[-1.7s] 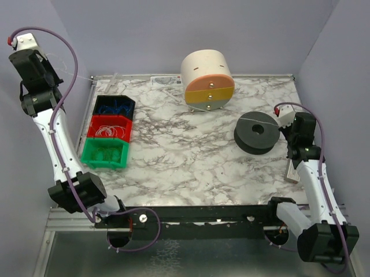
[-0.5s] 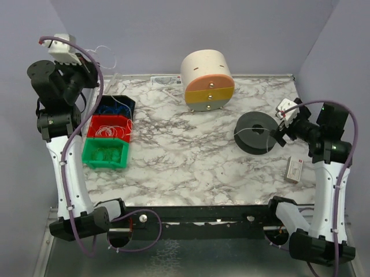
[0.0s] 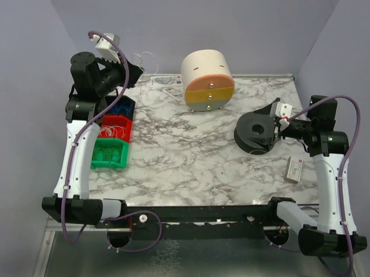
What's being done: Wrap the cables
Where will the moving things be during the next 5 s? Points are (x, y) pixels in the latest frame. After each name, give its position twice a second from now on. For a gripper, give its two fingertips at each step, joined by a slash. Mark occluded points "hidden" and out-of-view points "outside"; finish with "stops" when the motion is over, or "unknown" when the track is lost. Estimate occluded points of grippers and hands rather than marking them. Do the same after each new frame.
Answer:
thin white cable: (155, 110) (159, 109) (162, 108) (158, 107) (157, 105) (158, 105) (158, 104) (159, 104) (161, 105) (162, 105) (188, 107)
robot's left gripper: (143, 69)/(143, 69) (158, 61)/(158, 61) (152, 66)/(152, 66) (150, 65)/(150, 65) (150, 64)/(150, 64) (151, 63)/(151, 63) (152, 64)/(152, 64) (152, 65)/(152, 65) (151, 67)/(151, 67) (156, 70)/(156, 70) (154, 71)/(155, 70)
robot's right gripper: (247, 137)/(253, 113) (191, 135)/(196, 116) (166, 118)/(176, 106) (155, 118)/(168, 110) (155, 117)/(168, 111) (158, 115)/(168, 110) (151, 114)/(161, 108) (156, 110)/(156, 110) (161, 116)/(170, 105) (150, 109)/(159, 95) (182, 107)/(182, 107)

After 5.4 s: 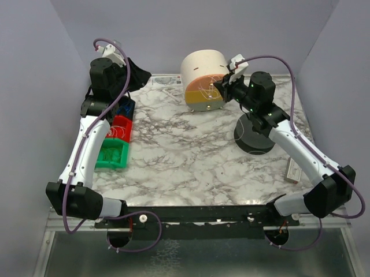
thin white cable: (223, 111) (217, 113) (219, 114) (218, 112) (218, 106) (220, 101) (219, 103) (219, 104) (216, 111) (218, 113) (220, 112)
robot's left gripper: (147, 75)/(150, 74) (170, 91)/(184, 97) (185, 100)/(197, 110) (191, 105)/(194, 107) (180, 96)/(180, 96) (150, 82)/(150, 82) (137, 79)/(137, 79) (134, 91)/(144, 91) (163, 76)/(182, 85) (206, 103)/(218, 118) (210, 102)/(221, 117)
robot's right gripper: (215, 82)/(215, 82) (212, 86)/(212, 86) (211, 88)/(211, 88) (213, 87)/(213, 87) (240, 76)/(240, 76) (252, 77)/(252, 77) (260, 76)/(260, 76) (241, 84)/(241, 84) (224, 98)/(224, 98) (217, 96)/(217, 96) (215, 96)/(215, 96)

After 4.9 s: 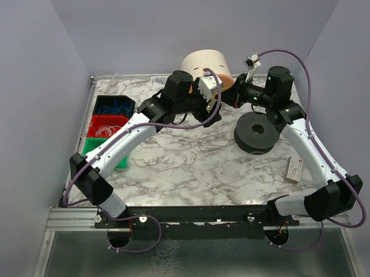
thin white cable: (220, 113) (220, 109) (221, 105) (220, 101) (214, 106) (207, 111) (202, 113) (200, 114) (200, 114) (203, 115) (207, 116)
robot's left gripper: (210, 103)/(221, 118) (216, 108)/(220, 113) (214, 111)/(214, 111) (192, 95)/(192, 95) (181, 93)/(181, 93) (187, 102)/(187, 102) (183, 100)/(183, 100) (182, 100)/(182, 100) (180, 99)/(180, 99) (171, 92)/(181, 91) (177, 88)/(186, 98)
robot's right gripper: (216, 96)/(216, 96) (214, 97)/(214, 97) (237, 84)/(237, 84) (252, 83)/(252, 83) (259, 80)/(264, 79) (225, 115)/(235, 98) (198, 126)/(204, 107) (185, 119)/(196, 104) (186, 105)/(186, 105) (196, 110)/(196, 110) (203, 115)/(203, 115)

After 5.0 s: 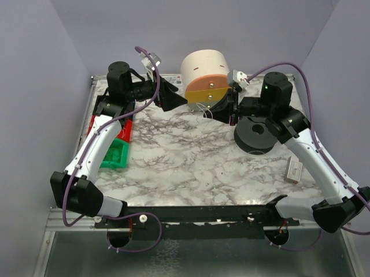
thin white cable: (208, 117) (208, 116) (208, 115) (208, 114) (207, 113) (206, 107) (206, 98) (195, 102) (187, 114) (186, 124) (186, 129)
robot's left gripper: (179, 89)/(187, 100) (198, 104)/(202, 118) (198, 105)/(201, 117) (199, 106)/(202, 120) (204, 111)/(205, 116) (189, 100)/(189, 100) (163, 85)/(163, 85) (132, 78)/(132, 78) (134, 85)/(134, 85) (123, 87)/(141, 88) (125, 85)/(147, 87)
robot's right gripper: (203, 115)/(203, 115) (205, 114)/(205, 114) (205, 112)/(205, 112) (205, 113)/(205, 113) (204, 112)/(204, 112) (208, 111)/(208, 111) (224, 102)/(224, 102) (230, 104)/(231, 102) (222, 125)/(228, 110) (238, 158)/(243, 139) (248, 180)/(248, 162)

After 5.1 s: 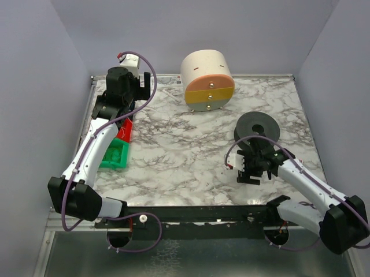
thin white cable: (186, 130) (186, 130) (186, 130) (186, 130) (186, 130) (186, 130) (186, 129) (186, 126) (186, 123) stops
robot's left gripper: (126, 85)/(147, 87) (128, 86)/(149, 88) (134, 85)/(156, 89) (186, 97)/(198, 114) (206, 127)/(209, 147) (216, 141)/(216, 156) (217, 147)/(217, 147) (219, 128)/(219, 128) stops
robot's right gripper: (247, 180)/(247, 163) (242, 175)/(242, 165) (241, 163)/(241, 163) (231, 149)/(231, 149) (224, 148)/(224, 148) (221, 150)/(221, 150) (221, 149)/(221, 149) (219, 146)/(223, 135) (224, 128)/(228, 121) (224, 124)/(227, 121) (225, 119)/(225, 119)

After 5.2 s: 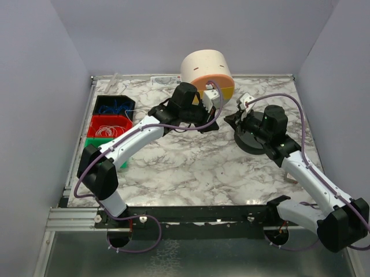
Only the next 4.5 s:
thin white cable: (186, 122) (186, 124) (187, 132) (187, 132) (187, 134) stops
black round spool: (257, 133) (257, 133) (257, 133) (257, 133) (257, 133) (257, 133) (257, 133) (257, 131) (258, 126) (252, 124)
robot's left gripper: (219, 129)/(219, 129) (212, 122)/(220, 131) (198, 101)/(211, 115) (211, 93)/(222, 112) (229, 118)/(231, 138) (236, 127)/(235, 146) (244, 130)/(242, 147) (247, 135)/(247, 138) (248, 128)/(248, 128) (242, 127)/(242, 127)
robot's right gripper: (226, 117)/(226, 117) (227, 114)/(227, 114) (234, 113)/(234, 113) (248, 144)/(248, 144) (248, 161)/(248, 161) (248, 167)/(248, 167) (248, 168)/(248, 168) (248, 168)/(248, 168) (249, 164)/(249, 164) (247, 160)/(247, 160)

